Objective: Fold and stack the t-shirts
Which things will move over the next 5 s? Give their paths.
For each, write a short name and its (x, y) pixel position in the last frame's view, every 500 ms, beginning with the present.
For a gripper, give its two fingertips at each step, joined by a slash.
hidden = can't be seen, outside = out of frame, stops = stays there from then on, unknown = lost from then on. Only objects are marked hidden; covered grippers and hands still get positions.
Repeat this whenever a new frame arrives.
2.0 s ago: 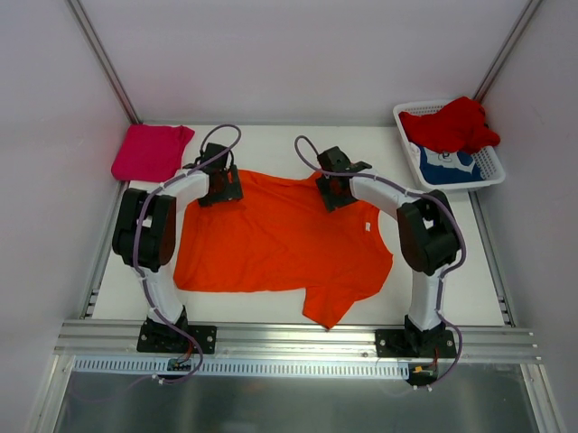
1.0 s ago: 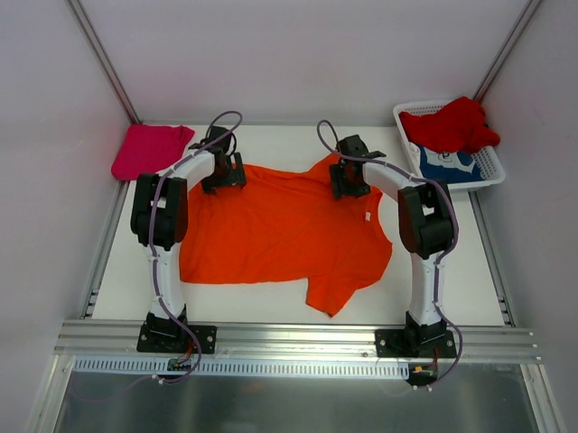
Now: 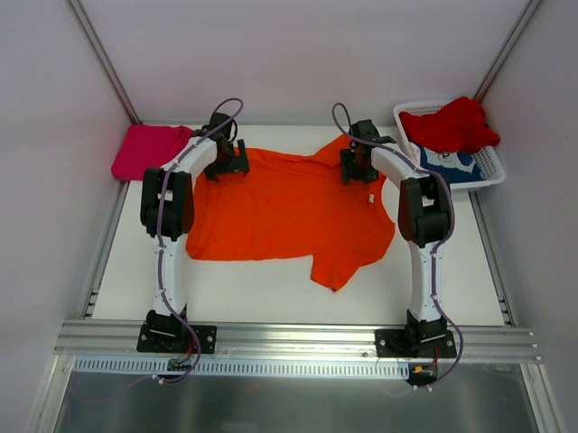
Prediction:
robot's left gripper: (219, 179)/(244, 174) (206, 179)/(235, 172) (201, 238)/(230, 232) (189, 242)/(218, 233) (181, 257)/(210, 247) (195, 208)/(224, 200) (199, 176)/(224, 167) (201, 143)/(225, 134) (195, 144)/(217, 135) (198, 149)/(216, 139) (209, 149)/(218, 143)
robot's right gripper: (347, 184)/(364, 183) (341, 189)/(361, 185) (335, 237)/(355, 231) (337, 248)/(357, 242) (338, 247)/(358, 242) (340, 215)/(360, 212) (348, 187)/(366, 187) (348, 151)/(365, 152) (355, 155)/(372, 156) (352, 168)/(369, 170) (351, 165)/(368, 166)

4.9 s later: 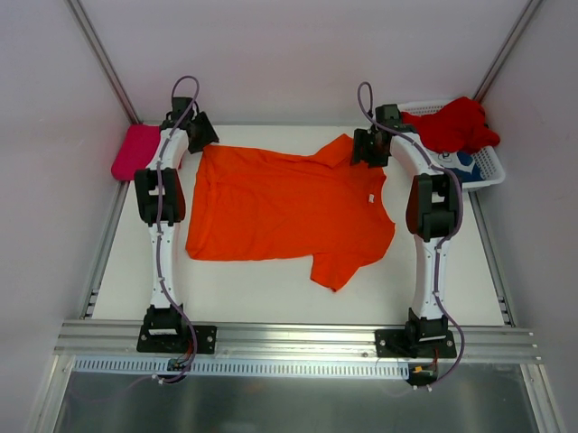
robot's right gripper: (352, 165)/(368, 166) (350, 165)/(366, 167) (332, 158)/(346, 157) (330, 161)/(344, 162) (326, 167)/(338, 167) (326, 166)/(337, 166) (327, 166)/(339, 166) (349, 150)/(361, 151) (351, 147)/(364, 147) (355, 140)/(368, 140) (353, 136)/(364, 139)

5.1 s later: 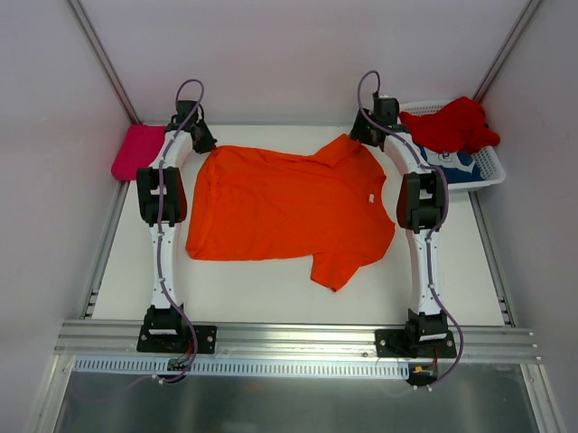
robot's left gripper: (215, 149)/(216, 148) (216, 149)/(216, 148) (216, 149)/(216, 149) (216, 149)/(216, 149) (216, 149)/(216, 148) (216, 149)/(217, 149) (222, 154)/(223, 154) (215, 145)/(216, 145) (207, 152)/(208, 152) (196, 157)/(197, 157) (191, 166)/(192, 166)
robot's right gripper: (351, 136)/(362, 140) (353, 142)/(363, 146) (356, 143)/(363, 146) (355, 143)/(363, 146) (358, 145)/(359, 145) (358, 145)/(358, 145) (358, 148)/(358, 148) (361, 135)/(361, 135) (365, 142)/(365, 142) (371, 141)/(371, 141) (380, 149)/(380, 149)

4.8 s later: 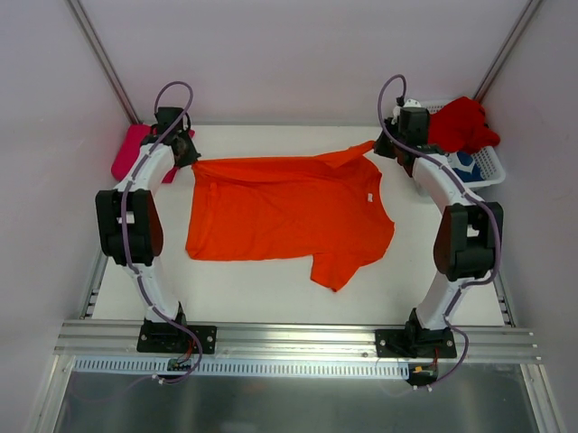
orange t-shirt: (294, 213) (294, 216) (295, 221) stops
robot's left gripper: (192, 161)/(193, 160) (191, 170)/(192, 170) (191, 179)/(192, 179) (193, 186)/(194, 186) (194, 198)/(195, 197) (195, 201)/(195, 201) (196, 206)/(196, 206) (189, 211)/(203, 205) (187, 212)/(204, 204) (185, 211)/(204, 203) (187, 243)/(206, 235)
robot's right gripper: (375, 145)/(375, 145) (382, 154)/(382, 154) (377, 166)/(377, 166) (375, 185)/(375, 185) (378, 193)/(378, 193) (376, 198)/(376, 198) (375, 207)/(375, 207) (368, 207)/(381, 216) (366, 207)/(380, 216) (353, 209)/(369, 215) (351, 231)/(368, 235)

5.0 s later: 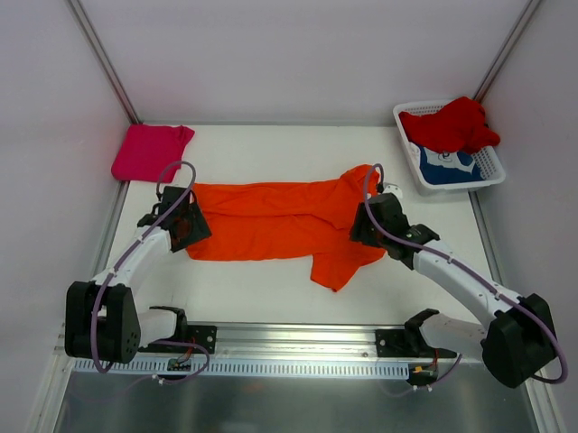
robot's left gripper: (187, 243)/(206, 235) (184, 253)/(201, 244) (184, 254)/(196, 248) (187, 251)/(195, 247) (189, 252)/(194, 249) (191, 252)/(192, 252) (192, 252)/(193, 252) (194, 253)/(195, 253) stops
robot's right gripper: (351, 231)/(368, 235) (355, 244)/(372, 247) (356, 244)/(373, 246) (356, 244)/(373, 246) (357, 247)/(373, 249) (351, 262)/(367, 264) (348, 283)/(365, 283) (329, 277)/(343, 279) (331, 278)/(345, 281) (333, 283)/(347, 286) (326, 282)/(336, 283)

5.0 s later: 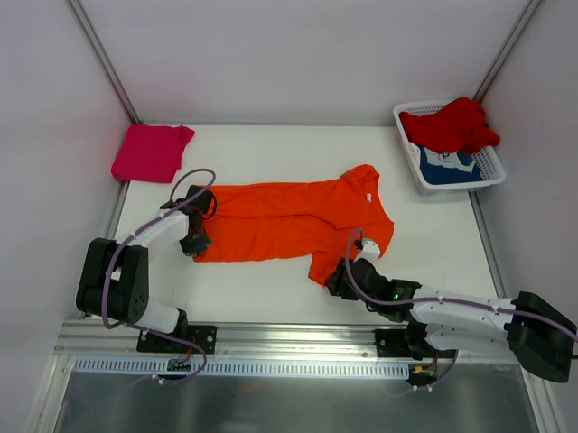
orange t-shirt: (295, 224) (295, 224) (295, 224) (295, 224) (295, 223) (296, 221) (296, 217) (294, 211) (293, 207) (293, 204) (294, 202)
robot's left gripper: (197, 254)/(197, 254) (198, 254)/(198, 254) (198, 254)/(198, 253) (198, 254)/(199, 254) (199, 254)/(199, 254) (197, 238)/(198, 238) (190, 228)/(191, 228) (179, 227)/(179, 227) (179, 218)/(180, 218) (183, 193)/(183, 193) (185, 190)/(185, 190)
robot's right gripper: (326, 282)/(337, 283) (324, 282)/(334, 283) (326, 282)/(331, 282) (324, 281)/(330, 281) (328, 279)/(328, 279) (331, 265)/(331, 265) (345, 248)/(346, 248) (361, 236)/(361, 236) (369, 222)/(370, 222) (371, 203)/(372, 203) (370, 188)/(370, 188)

